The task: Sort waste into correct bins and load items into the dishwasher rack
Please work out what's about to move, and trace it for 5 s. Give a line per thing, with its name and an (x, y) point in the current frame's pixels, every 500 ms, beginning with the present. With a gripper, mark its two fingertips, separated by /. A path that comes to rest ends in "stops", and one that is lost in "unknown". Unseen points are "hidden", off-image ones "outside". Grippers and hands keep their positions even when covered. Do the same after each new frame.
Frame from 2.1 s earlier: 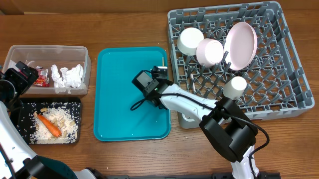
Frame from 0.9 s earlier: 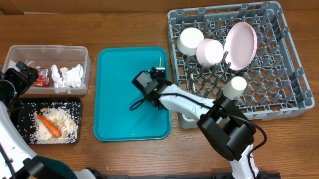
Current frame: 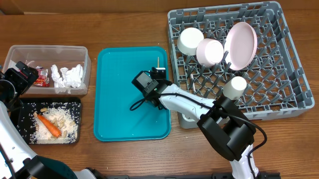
wooden chopstick: (159, 83) (157, 75) (184, 66) (202, 67) (203, 75) (201, 81) (200, 85) stops
robot's right gripper: (160, 92)/(160, 92) (158, 85)/(158, 85) (184, 77)/(184, 77) (210, 75)/(210, 75) (205, 82)/(205, 82) (200, 86)/(210, 85) (192, 71)/(220, 69) (192, 71)/(219, 68) (191, 64)/(219, 62) (231, 78)/(264, 70) (253, 111)/(284, 104)

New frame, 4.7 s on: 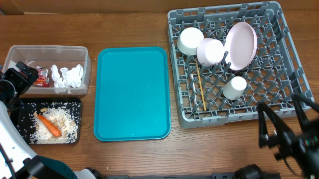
robot's left gripper: (20, 92)/(37, 71) (20, 92)/(37, 71) (20, 92)/(37, 71) (20, 92)/(37, 71) (20, 92)/(37, 71) (20, 92)/(37, 71) (20, 92)/(37, 71) (20, 92)/(37, 71) (20, 92)/(37, 71) (31, 81)/(51, 63) (82, 66)/(112, 65)
robot's right gripper: (256, 102)/(290, 92) (243, 107)/(272, 102) (236, 99)/(260, 96) (232, 97)/(254, 95) (227, 99)/(248, 100) (222, 103)/(247, 99) stops

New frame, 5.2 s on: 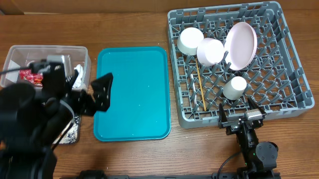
robot's left gripper: (79, 72)/(111, 74) (85, 100)/(114, 104) (91, 118)/(117, 118) (88, 98)/(115, 101) (93, 103)/(119, 107) (90, 103)/(117, 108) stops

